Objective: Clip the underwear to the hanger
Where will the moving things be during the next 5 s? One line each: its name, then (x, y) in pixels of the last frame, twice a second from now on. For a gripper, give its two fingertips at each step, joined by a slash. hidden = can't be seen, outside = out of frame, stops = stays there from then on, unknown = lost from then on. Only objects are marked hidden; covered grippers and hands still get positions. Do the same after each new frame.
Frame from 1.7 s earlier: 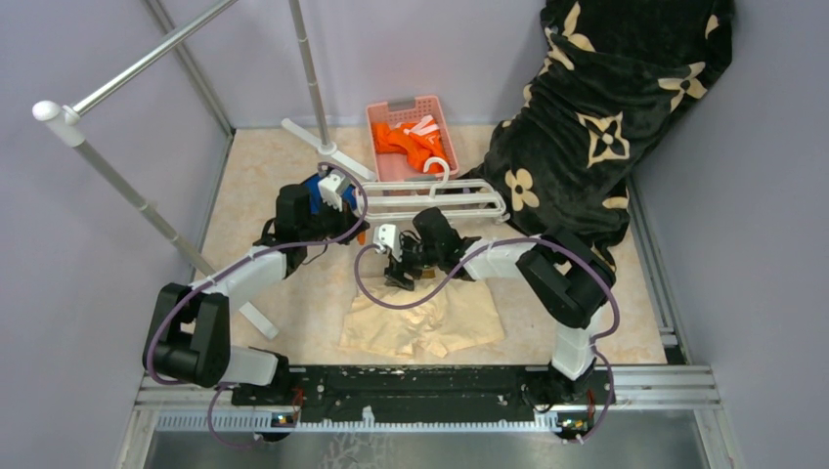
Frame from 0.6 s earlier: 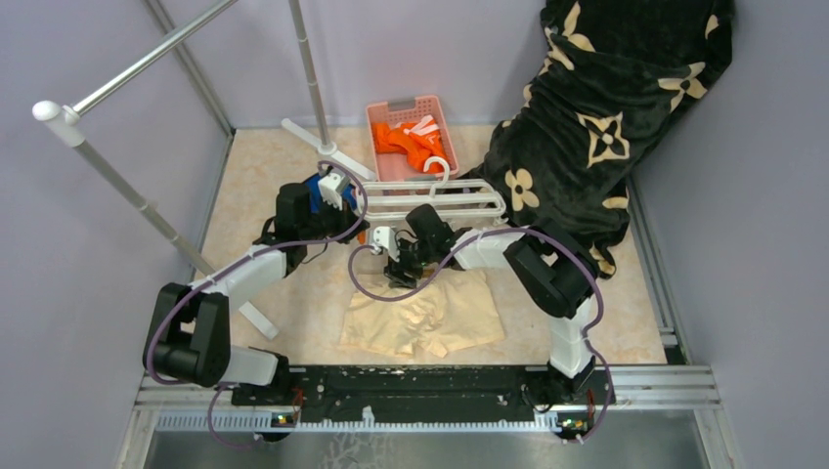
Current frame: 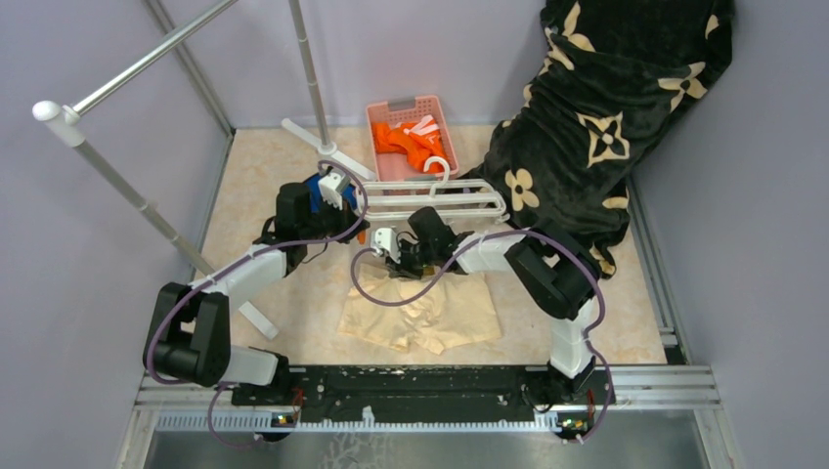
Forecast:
cream underwear: (421, 308) (427, 306) (431, 304) stops
robot's right gripper: (392, 274)/(392, 273) (406, 266)/(406, 266) (417, 247)/(417, 247) (401, 312)/(399, 303) (400, 304)/(403, 279) (391, 316)/(385, 290) (393, 316)/(389, 296) (394, 310)/(393, 307) (401, 310)/(401, 309) (397, 281)/(397, 281) (394, 326)/(392, 315)

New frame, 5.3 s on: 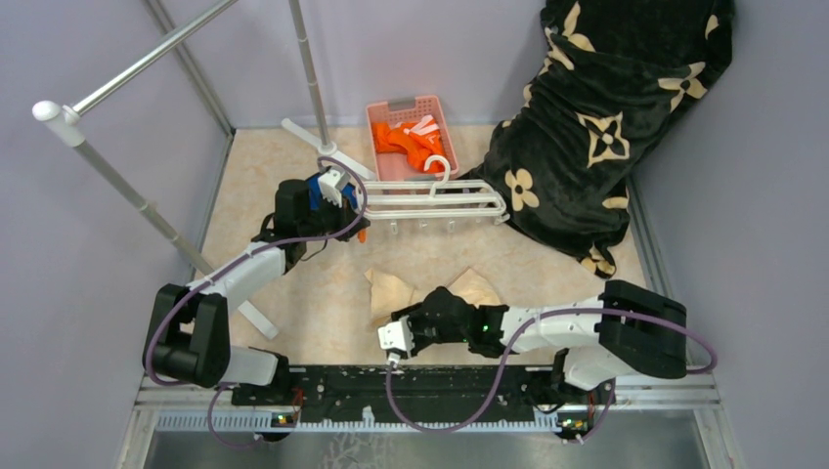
robot's left gripper: (367, 221)/(367, 221) (367, 221)/(367, 221) (367, 221)/(367, 221) (367, 221)/(367, 221) (369, 225)/(369, 225) (383, 243)/(384, 243) (388, 246)/(388, 246) (389, 247)/(389, 247) stops
robot's right gripper: (395, 333)/(392, 317) (392, 326)/(388, 304) (392, 323)/(388, 306) (388, 314)/(388, 313) (391, 307)/(391, 306) (392, 290)/(392, 290) (386, 282)/(386, 282) (384, 277)/(384, 277) stops

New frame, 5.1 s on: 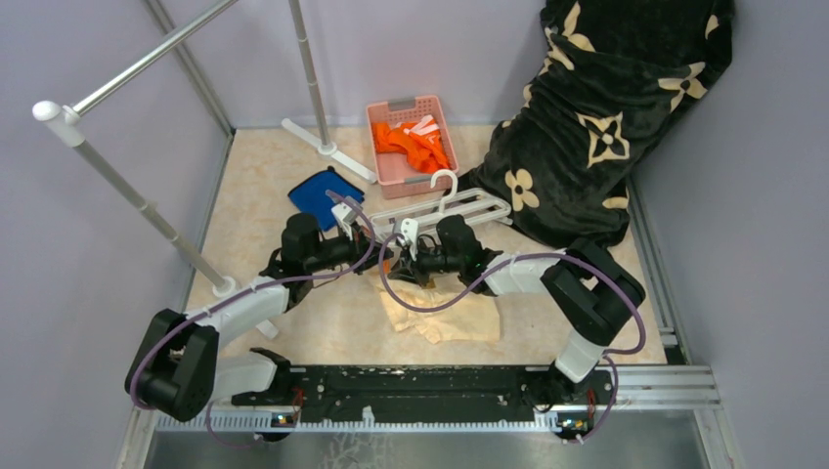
white clip hanger: (439, 214) (439, 214) (439, 214) (439, 214) (439, 214) (439, 214) (439, 214) (439, 214) (435, 211) (428, 219) (424, 225)
robot's left gripper: (392, 252)/(392, 252) (393, 252)/(393, 252) (393, 252)/(393, 252) (392, 252)/(392, 252) (392, 253)/(392, 253) (392, 250)/(393, 251) (393, 250)/(393, 250) (391, 248)/(394, 251) (384, 242)/(397, 256) (366, 245)/(386, 255) (343, 240)/(366, 243)
robot's right gripper: (388, 274)/(388, 273) (388, 273)/(388, 273) (388, 270)/(388, 269) (391, 269)/(391, 269) (393, 271)/(393, 270) (394, 266)/(394, 266) (394, 269)/(394, 268) (394, 269)/(394, 269) (394, 268)/(394, 267) (395, 279)/(403, 256) (423, 258)/(446, 236)

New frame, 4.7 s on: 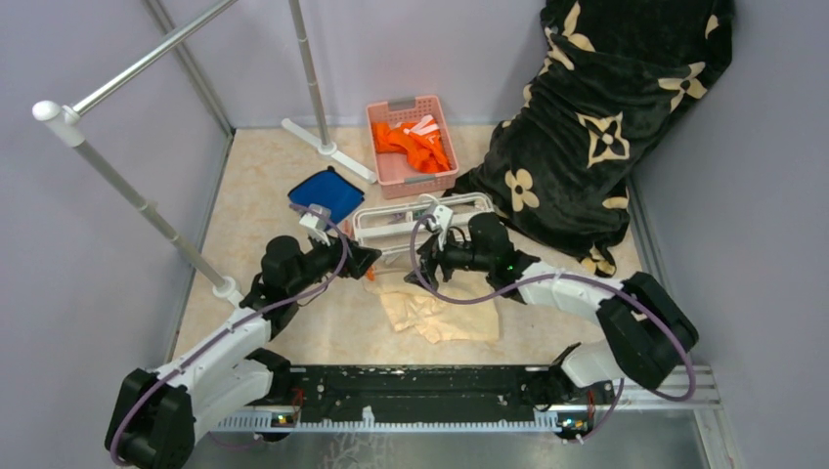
white clip hanger: (424, 225) (424, 225) (424, 225) (424, 227) (409, 237) (396, 243) stops
cream underwear: (438, 302) (438, 302) (438, 302) (438, 302) (429, 300) (416, 304) stops
robot's left gripper: (360, 243)/(380, 251) (336, 232)/(361, 235) (341, 231)/(366, 237) (344, 233)/(368, 240) (348, 227)/(372, 239) (357, 225)/(378, 240) (418, 223)/(428, 255) (448, 243)/(449, 268) (435, 253)/(437, 270) (432, 255)/(433, 267) (431, 255)/(431, 260)
robot's right gripper: (405, 276)/(416, 252) (455, 223)/(487, 213) (482, 208)/(509, 209) (485, 223)/(502, 223) (468, 234)/(480, 234) (447, 241)/(466, 239) (487, 229)/(510, 232) (489, 242)/(512, 245) (485, 245)/(507, 249) stops

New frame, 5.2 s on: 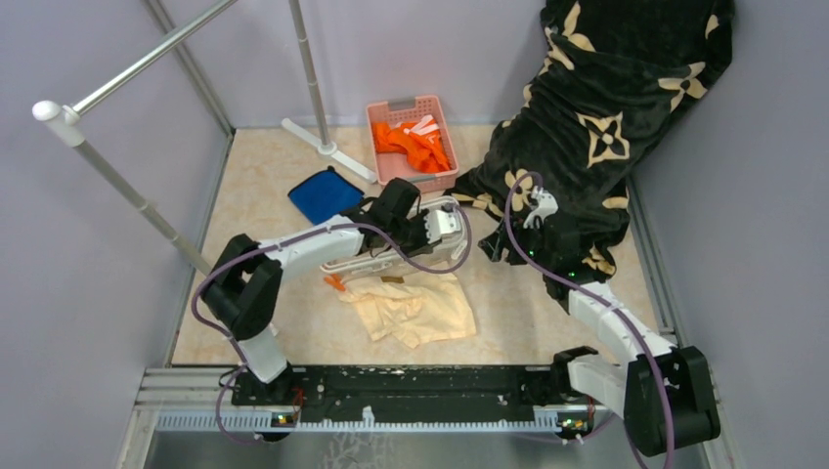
robot's left gripper: (431, 245)/(432, 251) (421, 241)/(422, 247) (409, 252)/(409, 258) (403, 259)/(402, 266) stops
robot's right gripper: (480, 242)/(502, 242) (478, 237)/(497, 230) (460, 245)/(473, 225) (443, 265)/(446, 237) (433, 273)/(432, 244) (425, 278)/(422, 250) (427, 281)/(425, 253) (429, 285)/(426, 257) (430, 286)/(427, 261) (429, 284)/(426, 260) (428, 278)/(426, 266)

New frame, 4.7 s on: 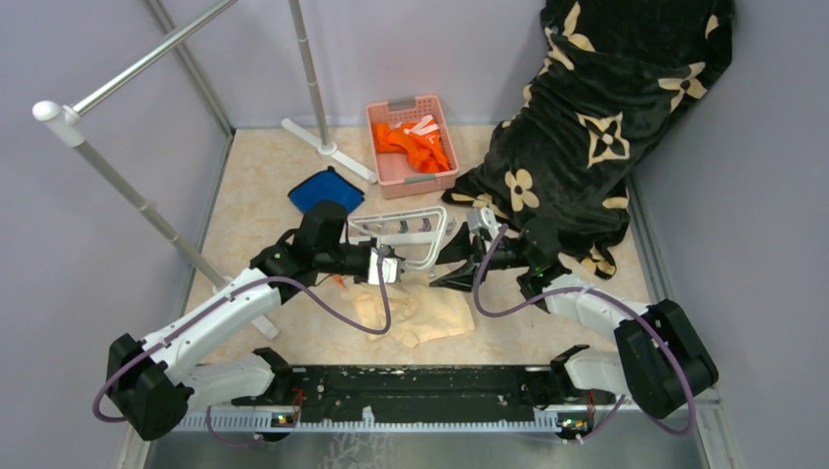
white clip hanger: (392, 240) (393, 240) (388, 237) (377, 231) stops
cream underwear: (411, 306) (411, 306) (403, 303) (391, 297) (386, 295) (386, 295) (386, 295) (380, 304) (375, 314) (377, 319) (378, 320)
robot's left gripper: (405, 262)/(404, 269) (405, 263)/(404, 269) (406, 254)/(406, 261) (411, 241)/(411, 250) (414, 213)/(421, 237) (424, 256)/(439, 270) (429, 292)/(448, 306) (431, 319)/(448, 334) (418, 354)/(433, 373) (410, 271)/(426, 290) (411, 268)/(415, 288)
robot's right gripper: (429, 282)/(426, 263) (427, 272)/(426, 266) (429, 257)/(429, 256) (436, 247)/(436, 246) (433, 241)/(434, 240) (436, 233)/(436, 232) stops

